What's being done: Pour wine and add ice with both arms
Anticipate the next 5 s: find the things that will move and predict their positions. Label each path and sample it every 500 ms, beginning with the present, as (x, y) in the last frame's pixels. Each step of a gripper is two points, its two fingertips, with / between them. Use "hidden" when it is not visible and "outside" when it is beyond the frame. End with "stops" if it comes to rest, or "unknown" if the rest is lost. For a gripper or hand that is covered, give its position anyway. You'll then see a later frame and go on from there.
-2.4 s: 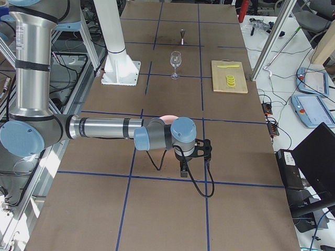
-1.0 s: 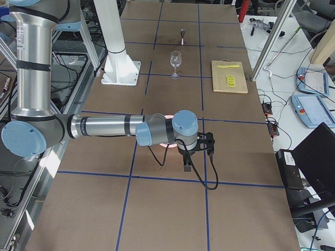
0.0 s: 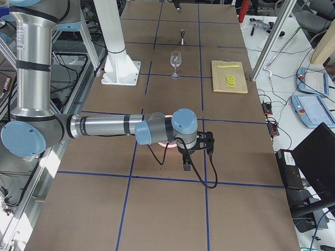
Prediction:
robot's left gripper: (180, 9)/(179, 12) (172, 20)/(173, 24) (172, 26)/(173, 31) (176, 30)/(177, 36) (178, 34)/(179, 39) (178, 35)/(179, 40) (180, 35)/(180, 40) (181, 35)/(182, 40) (182, 35)/(183, 40) (183, 36)/(184, 39) (185, 34)/(186, 35)
robot's right gripper: (188, 148)/(188, 166) (186, 151)/(185, 169) (188, 149)/(186, 167) (188, 148)/(187, 166) (188, 147)/(187, 166) (189, 146)/(188, 164) (190, 138)/(189, 156) (190, 129)/(188, 146) (189, 125)/(187, 141) stops

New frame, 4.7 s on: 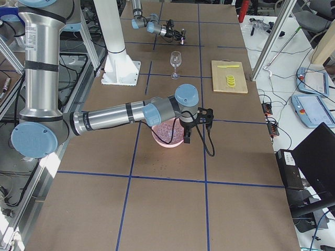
steel jigger: (183, 37) (186, 32) (190, 27) (192, 26) (191, 30) (187, 34) (183, 38) (180, 41) stops
robot's left gripper: (184, 37)/(184, 38) (188, 30)/(188, 31) (192, 25)/(193, 27) (195, 26)/(195, 28) (195, 30)/(194, 32) (193, 34)/(192, 36) (187, 40)/(186, 42) (183, 42)/(182, 45) stops
robot's right gripper: (190, 124)/(188, 140) (189, 124)/(187, 140) (189, 118)/(187, 134) (188, 115)/(186, 129) (184, 112)/(182, 126) (176, 115)/(174, 129) stops

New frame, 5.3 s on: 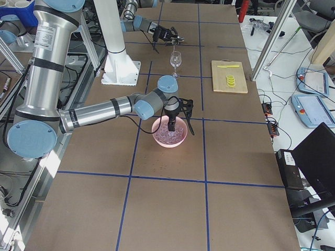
steel jigger: (178, 40) (179, 39) (179, 38) (180, 37) (181, 35) (182, 33) (182, 30) stops
robot's left gripper: (182, 40)/(180, 43) (183, 37)/(182, 40) (184, 36)/(183, 38) (183, 36)/(183, 38) (184, 34)/(183, 37) (187, 32)/(186, 35) (189, 31)/(188, 34) (187, 24)/(186, 27) (185, 27)/(184, 29) stops
robot's right gripper: (175, 116)/(173, 130) (175, 116)/(173, 130) (175, 115)/(173, 129) (175, 115)/(173, 129) (175, 115)/(173, 129) (176, 115)/(174, 129) (176, 115)/(174, 129) (176, 116)/(174, 130) (175, 117)/(174, 130) (174, 120)/(172, 133) (170, 125)/(169, 138)

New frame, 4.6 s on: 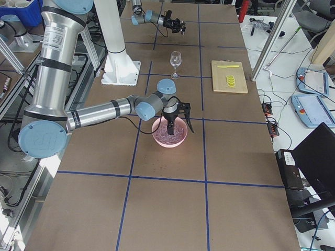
steel jigger: (183, 28) (183, 28) (183, 29) (183, 29) (183, 29) (183, 30) (182, 31) (182, 32) stops
clear ice cube: (170, 136) (170, 136) (170, 136) (170, 136) (170, 135) (172, 133) (176, 126) (180, 119) (184, 109) (186, 98) (189, 86)
robot's left gripper: (185, 28)/(184, 30) (185, 29)/(184, 31) (184, 29)/(184, 31) (184, 29)/(184, 31) (184, 30)/(184, 32) (184, 30)/(184, 32) (183, 33)/(183, 34) stops
robot's right gripper: (173, 121)/(172, 134) (170, 126)/(169, 138) (169, 128)/(169, 138) (169, 131)/(169, 138) (169, 132)/(169, 138) (170, 132)/(170, 135) (175, 125)/(174, 129) (178, 118)/(178, 122) (181, 110)/(181, 114) (184, 95)/(184, 99) (187, 85)/(187, 90)

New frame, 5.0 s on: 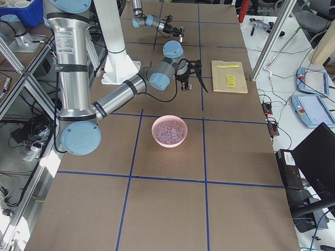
clear ice cube: (189, 86) (190, 79) (190, 72) (190, 67) (190, 59) (185, 53) (179, 49) (176, 48) (176, 51) (175, 54) (175, 58)
robot's left gripper: (183, 35)/(183, 36) (183, 36)/(183, 37) (183, 36)/(183, 38) (182, 35)/(181, 40) (178, 35)/(176, 40) (173, 34)/(171, 39) (168, 32)/(165, 38) (169, 30)/(166, 35) (171, 26)/(168, 31) (172, 23)/(170, 28) (177, 14)/(173, 19)
robot's right gripper: (187, 85)/(187, 89) (188, 79)/(188, 83) (187, 71)/(187, 75) (187, 66)/(187, 70) (188, 58)/(188, 62) (183, 50)/(184, 54) (177, 47)/(177, 50) (173, 47)/(173, 50) (173, 48)/(173, 52) (173, 46)/(173, 54) (175, 44)/(174, 55)

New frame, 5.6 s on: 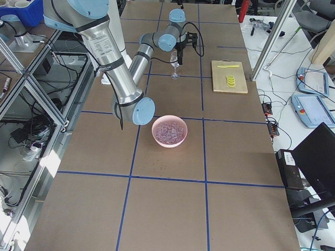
robot's left gripper: (187, 2)/(182, 8) outside/(190, 1) outside outside outside outside outside outside stops
robot's right gripper: (181, 54)/(181, 65) (191, 73)/(194, 84) (196, 97)/(201, 109) (198, 124)/(204, 139) (193, 151)/(197, 169) (197, 159)/(200, 177) (195, 162)/(197, 181) stops

